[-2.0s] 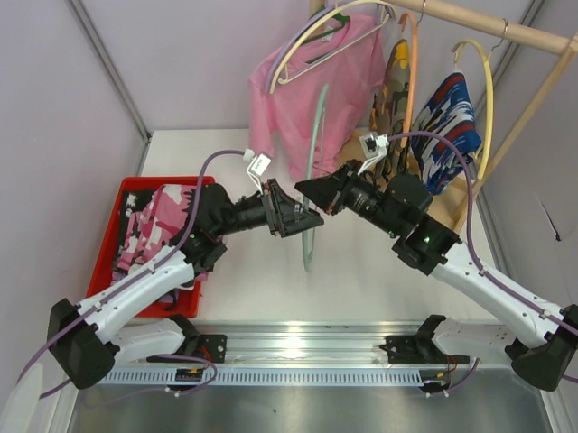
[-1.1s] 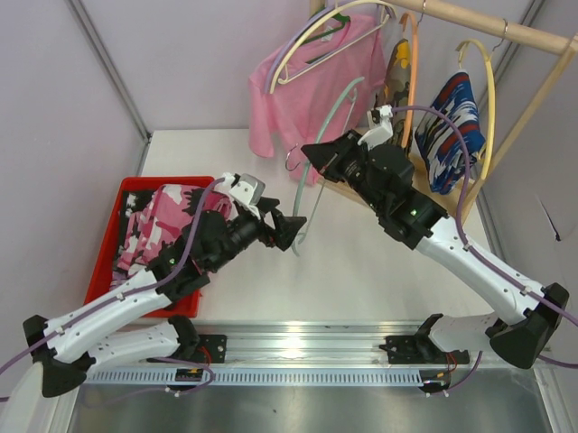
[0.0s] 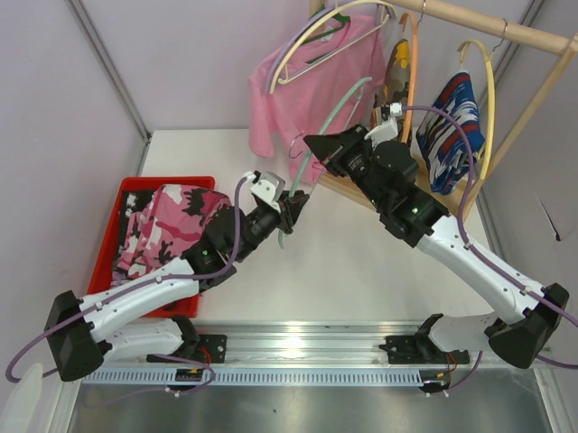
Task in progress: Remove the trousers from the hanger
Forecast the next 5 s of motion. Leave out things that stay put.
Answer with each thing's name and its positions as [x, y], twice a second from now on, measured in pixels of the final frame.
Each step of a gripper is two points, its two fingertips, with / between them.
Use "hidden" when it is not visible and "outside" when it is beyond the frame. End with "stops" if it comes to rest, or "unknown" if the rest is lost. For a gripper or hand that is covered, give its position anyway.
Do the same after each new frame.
mint green hanger: [320, 158] [312, 145] [314, 99] [333, 76] [304, 109] [296, 139] [296, 139] [295, 142] [299, 133] stops
robot's left gripper: [303, 192]/[308, 194] [299, 180]/[302, 181] [305, 136]/[308, 138] [321, 112]/[324, 114] [293, 136]/[297, 137] [288, 160]/[292, 161] [289, 159]/[292, 161] [288, 162]/[291, 163] [278, 165]/[288, 170] [264, 160]/[285, 172] [274, 160]/[278, 163]
robot's right gripper: [307, 138]/[308, 139] [296, 126]/[310, 136] [328, 141]/[353, 146] [373, 160]/[407, 156] [353, 153]/[386, 147] [298, 142]/[317, 139] [292, 132]/[306, 132] [280, 130]/[288, 131] [279, 128]/[279, 128] [286, 120]/[286, 120] [285, 120]/[285, 120]

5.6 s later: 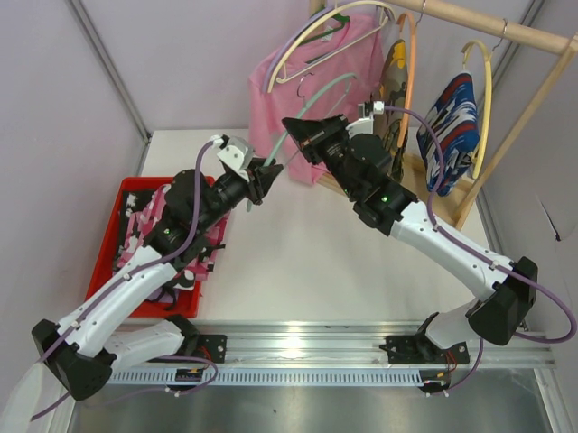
mint green hanger: [296, 134] [296, 131] [311, 95] [327, 57] [339, 50] stops
robot's left gripper: [276, 160]/[282, 165] [276, 155]/[279, 157] [288, 122]/[291, 123] [313, 81]/[316, 83] [330, 72]/[333, 73] [336, 66]/[339, 67] [336, 68]/[339, 69] [327, 66]/[345, 73] [274, 50]/[310, 61] [148, 170]/[180, 155] [129, 257]/[144, 227]
robot's right gripper: [285, 121]/[285, 121] [283, 116]/[290, 127] [334, 124]/[359, 131] [430, 145]/[466, 148] [434, 155]/[475, 156] [428, 159]/[469, 161] [427, 161]/[469, 164] [427, 165]/[468, 168] [433, 171]/[473, 177] [389, 185]/[424, 186] [308, 214]/[337, 206]

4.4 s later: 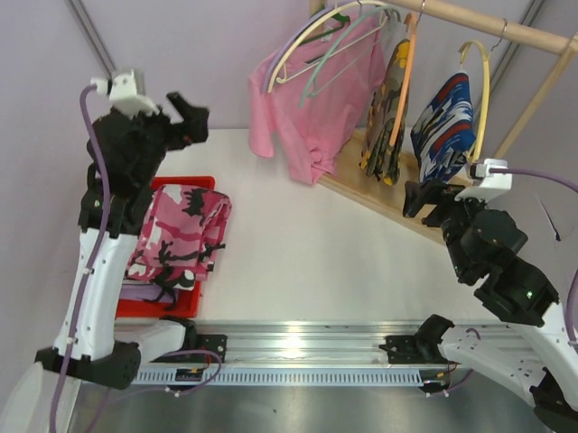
pink camouflage trousers: [179, 235] [179, 235] [179, 235] [179, 235] [178, 235] [175, 233] [173, 233] [171, 233] [168, 232] [155, 226] [151, 225]
robot's left gripper: [171, 115]/[207, 108] [131, 244]/[151, 217] [124, 270]/[133, 237] [146, 280]/[155, 249] [157, 263]/[158, 259] [148, 252]/[149, 251] [143, 252]/[143, 250] [142, 251]/[143, 250] [143, 250]/[143, 249] [131, 238]/[132, 237] [124, 237]/[125, 235]
robot's right gripper: [407, 181]/[444, 184] [324, 208]/[353, 202] [307, 206]/[337, 197] [291, 206]/[320, 198] [268, 204]/[296, 197] [233, 207]/[257, 206] [215, 209]/[237, 210] [208, 214]/[227, 221] [206, 217]/[217, 224] [192, 201]/[192, 201] [180, 196]/[180, 196]

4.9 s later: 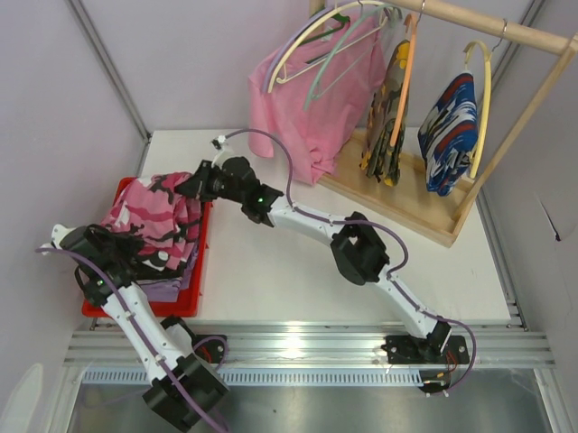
pink camouflage trousers: [151, 224] [154, 232] stops
robot's left gripper: [125, 236]/[126, 234] [127, 242]/[128, 240] [125, 262]/[133, 230] [122, 208]/[137, 182] [167, 213]/[183, 192] [152, 168]/[174, 149] [205, 142]/[234, 148] [293, 97]/[330, 111] [355, 90]/[391, 101] [393, 102]/[424, 111] [392, 97]/[408, 101]
robot's right gripper: [178, 191]/[178, 191] [186, 207]/[195, 207] [210, 186]/[230, 186] [232, 179]/[254, 173] [315, 166]/[346, 161] [366, 171]/[402, 172] [435, 140]/[478, 151] [415, 106]/[454, 116] [434, 86]/[474, 97] [457, 120]/[498, 133] [464, 137]/[506, 150]

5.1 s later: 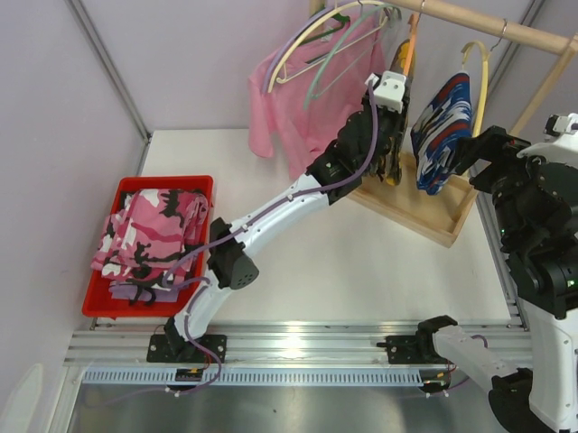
mint green hanger: [343, 51] [343, 51] [343, 51] [343, 51] [343, 51] [343, 51] [343, 51] [344, 51] [345, 52] [349, 54] [357, 56]
orange hanger: [404, 74] [404, 62] [404, 62] [403, 63] [401, 62] [390, 54] [348, 80] [315, 110] [282, 140] [277, 153] [296, 155]
yellow and grey camouflage trousers: [389, 117] [396, 115] [396, 114] [395, 115] [392, 115] [383, 109] [351, 136] [322, 166] [294, 195] [288, 197] [307, 183]
robot's left gripper: [391, 96]/[405, 100] [379, 91]/[391, 94] [388, 91]/[391, 93] [385, 89]/[389, 90] [382, 85]/[386, 87] [372, 74]/[376, 75] [318, 105]/[322, 107] [267, 157]/[271, 159] [239, 179]/[243, 180] [247, 190]/[250, 192] [190, 179]/[217, 200]
robot's right gripper: [462, 137]/[503, 151] [455, 137]/[496, 150] [453, 139]/[494, 151] [450, 137]/[492, 149] [441, 129]/[481, 141] [441, 128]/[480, 141] [388, 111]/[417, 116] [294, 135]/[315, 133] [243, 132]/[264, 136] [242, 127]/[242, 127] [271, 155]/[271, 155]

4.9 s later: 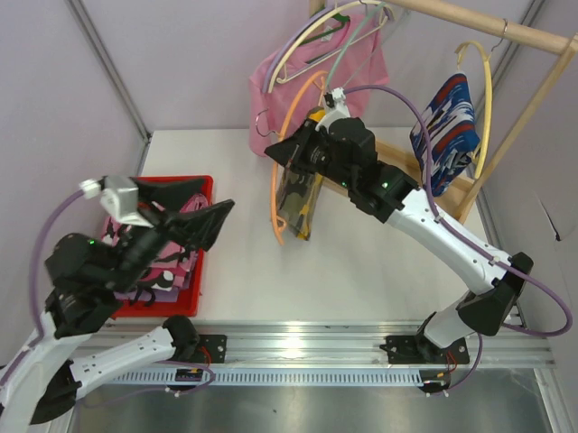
mint green hanger: [356, 56] [363, 58] [374, 61] [378, 61] [382, 62] [382, 62] [382, 62] [383, 63] stops
orange hanger: [294, 152] [305, 171] [316, 183] [319, 185] [322, 183] [323, 185] [322, 186] [321, 185] [321, 184] [321, 182] [327, 188]
yellow and grey camouflage trousers: [301, 179] [317, 202] [328, 221] [323, 224] [328, 223] [333, 226] [330, 227] [323, 225] [315, 220] [309, 212] [304, 209]
robot's left gripper: [206, 179]/[233, 199] [218, 206]/[246, 226] [254, 235]/[275, 258] [287, 237]/[306, 261] [286, 227]/[301, 240] [292, 225]/[311, 243] [312, 232]/[312, 232] [298, 224]/[298, 224] [282, 211]/[282, 211] [279, 198]/[279, 198] [274, 179]/[274, 179]
robot's right gripper: [267, 150]/[267, 150] [284, 160]/[284, 160] [297, 166]/[298, 166] [302, 163]/[303, 163] [306, 159]/[307, 160] [309, 163]/[309, 163] [311, 159]/[311, 159] [314, 159]/[314, 159] [320, 162]/[320, 162] [323, 157]/[323, 157] [324, 173]/[324, 173]

